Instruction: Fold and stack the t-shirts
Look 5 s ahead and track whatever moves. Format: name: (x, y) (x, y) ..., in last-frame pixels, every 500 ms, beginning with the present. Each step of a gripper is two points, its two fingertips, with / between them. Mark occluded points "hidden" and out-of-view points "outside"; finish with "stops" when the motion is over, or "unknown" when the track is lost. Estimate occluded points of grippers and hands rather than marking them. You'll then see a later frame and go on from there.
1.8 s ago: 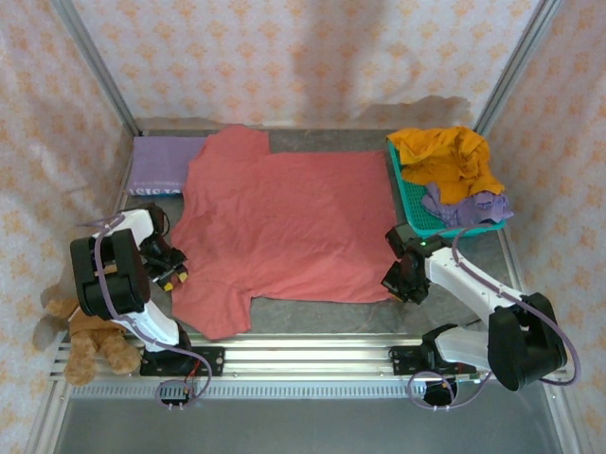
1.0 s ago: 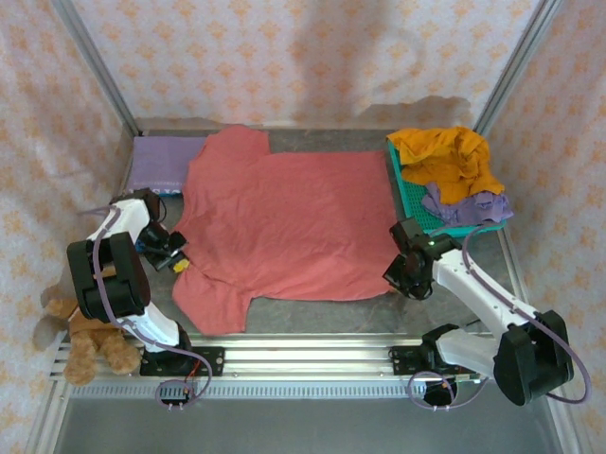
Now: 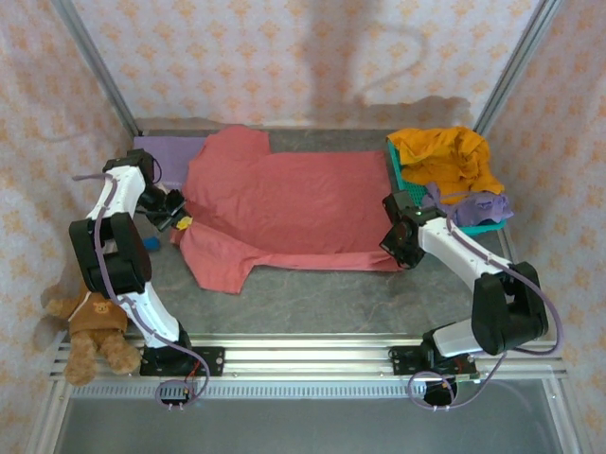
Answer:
robot's left gripper: (188, 224)/(189, 224) (189, 217)/(189, 217) (177, 216)/(187, 207) (184, 247)/(196, 238) (183, 255)/(194, 246) (188, 257)/(196, 251) (192, 252)/(194, 251) (190, 230)/(190, 230) (202, 202)/(202, 202) (209, 188)/(213, 186) (209, 183)/(216, 176)
robot's right gripper: (399, 255)/(399, 255) (397, 241)/(397, 241) (386, 233)/(396, 239) (344, 247)/(355, 251) (264, 252)/(276, 254) (245, 261)/(256, 263) (243, 267)/(248, 268) (247, 257)/(247, 257) (252, 227)/(252, 227) (262, 212)/(263, 212) (269, 200)/(276, 204)

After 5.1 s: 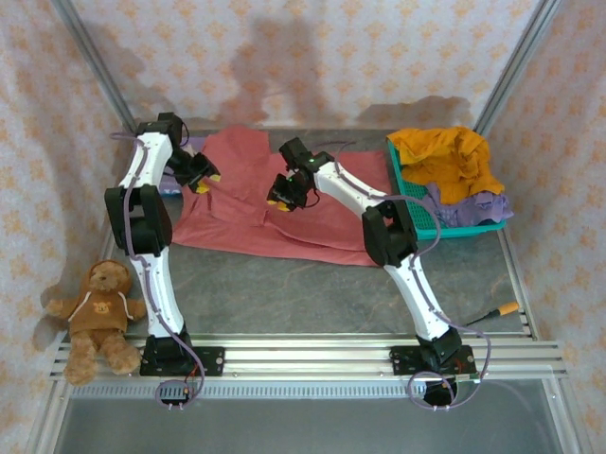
robot's left gripper: (208, 189)/(217, 181) (207, 221)/(222, 208) (213, 222)/(226, 209) (224, 209)/(235, 196) (229, 158)/(239, 144) (230, 168)/(240, 153) (231, 188)/(242, 174) (228, 183)/(240, 168) (207, 152)/(221, 138) (239, 193)/(256, 181) (277, 223)/(294, 211)
robot's right gripper: (271, 203)/(278, 207) (272, 199)/(280, 203) (278, 206)/(286, 209) (281, 208)/(289, 212) (285, 213)/(293, 217) (286, 213)/(294, 217) (286, 214)/(295, 218) (292, 216)/(300, 219) (329, 218)/(337, 222) (363, 239)/(374, 244) (375, 250)/(391, 260)

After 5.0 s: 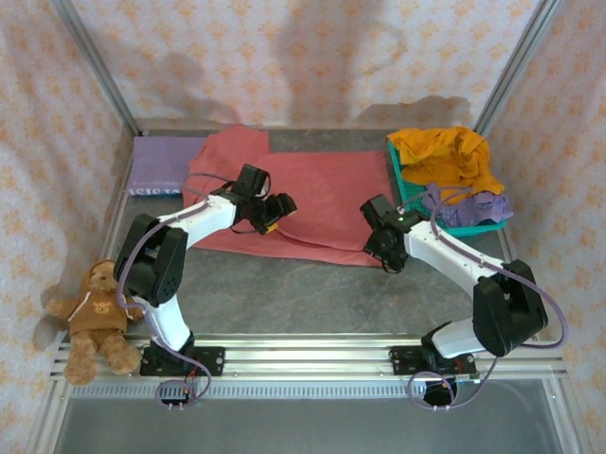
robot's left gripper: (277, 223)/(293, 211) (295, 228)/(310, 217) (293, 236)/(309, 224) (290, 235)/(307, 223) (300, 245)/(316, 232) (308, 239)/(323, 226) (319, 211)/(332, 197) (283, 204)/(298, 189) (218, 220)/(234, 204) (210, 233)/(229, 219) (209, 241)/(226, 225)
robot's right gripper: (375, 250)/(391, 260) (378, 247)/(394, 257) (371, 239)/(386, 250) (363, 229)/(378, 239) (370, 224)/(385, 235) (372, 225)/(387, 236) (369, 228)/(385, 239) (361, 238)/(377, 248) (353, 214)/(369, 223) (337, 242)/(354, 249) (336, 250)/(353, 256)

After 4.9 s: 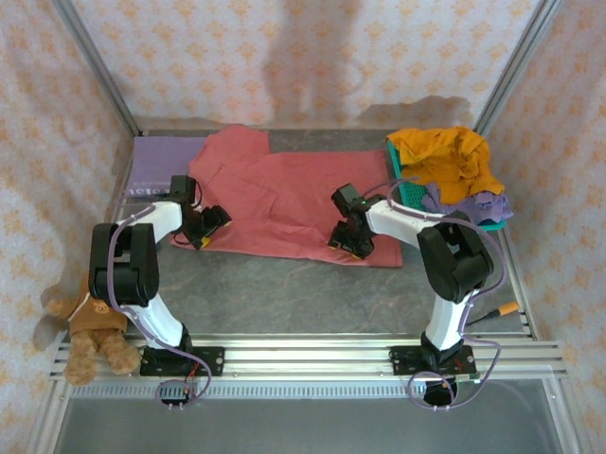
red t-shirt: (282, 201) (283, 219) (283, 222) (283, 222) (288, 236) (287, 239) (287, 241) (288, 246) (290, 250) stops
robot's left gripper: (209, 240)/(227, 225) (205, 265)/(222, 247) (202, 252)/(221, 234) (206, 256)/(225, 240) (205, 271)/(224, 253) (198, 246)/(219, 229) (210, 242)/(231, 227) (223, 260)/(244, 246) (222, 248)/(244, 234) (226, 185)/(246, 180) (227, 164)/(237, 164)
robot's right gripper: (336, 248)/(353, 255) (340, 263)/(357, 269) (336, 263)/(353, 270) (335, 265)/(352, 272) (341, 282)/(359, 289) (339, 259)/(357, 265) (339, 250)/(356, 256) (348, 270)/(365, 277) (352, 272)/(370, 279) (350, 241)/(369, 246) (353, 244)/(371, 248)

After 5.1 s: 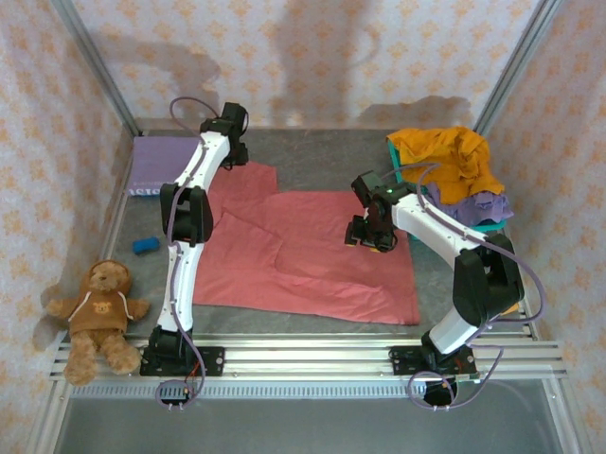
red t-shirt: (291, 251) (291, 251) (291, 251) (291, 251) (291, 251) (292, 251) (292, 252) (292, 252) (292, 251) (293, 253) (294, 263)
robot's left gripper: (224, 163)/(235, 162) (221, 160)/(232, 159) (220, 168)/(233, 165) (229, 166)/(232, 165) (235, 164)/(235, 164) (230, 153)/(230, 153) (230, 154)/(230, 154) (229, 155)/(229, 154) (217, 155)/(218, 155) (211, 159)/(212, 159) (202, 186)/(202, 186)
robot's right gripper: (353, 244)/(371, 248) (354, 244)/(373, 248) (353, 238)/(371, 243) (359, 223)/(378, 228) (361, 191)/(376, 194) (373, 190)/(384, 191) (371, 197)/(380, 197) (367, 195)/(375, 195) (369, 195)/(369, 195) (374, 202)/(374, 202) (375, 238)/(375, 238)

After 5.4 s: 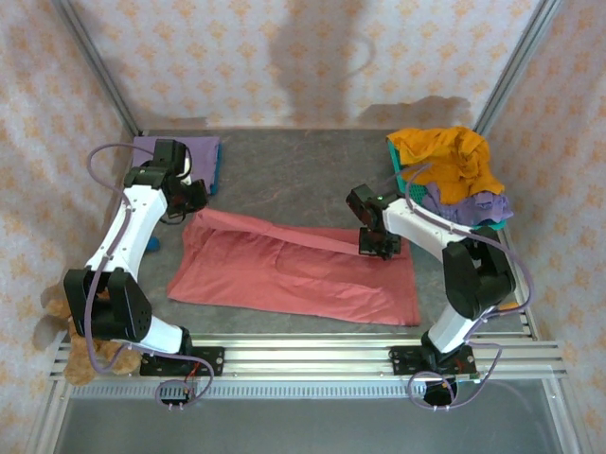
robot's left gripper: (198, 205)/(198, 205) (195, 223)/(195, 223) (190, 255)/(201, 252) (211, 248)/(226, 243) (236, 240)/(250, 236) (244, 242)/(246, 242) (251, 255)/(252, 255) (246, 294)/(256, 293) (241, 255)/(251, 253) (228, 255)/(232, 255) (220, 278)/(223, 278)
robot's right gripper: (380, 254)/(380, 254) (384, 267)/(384, 267) (381, 272)/(393, 273) (368, 261)/(380, 263) (363, 258)/(375, 259) stops

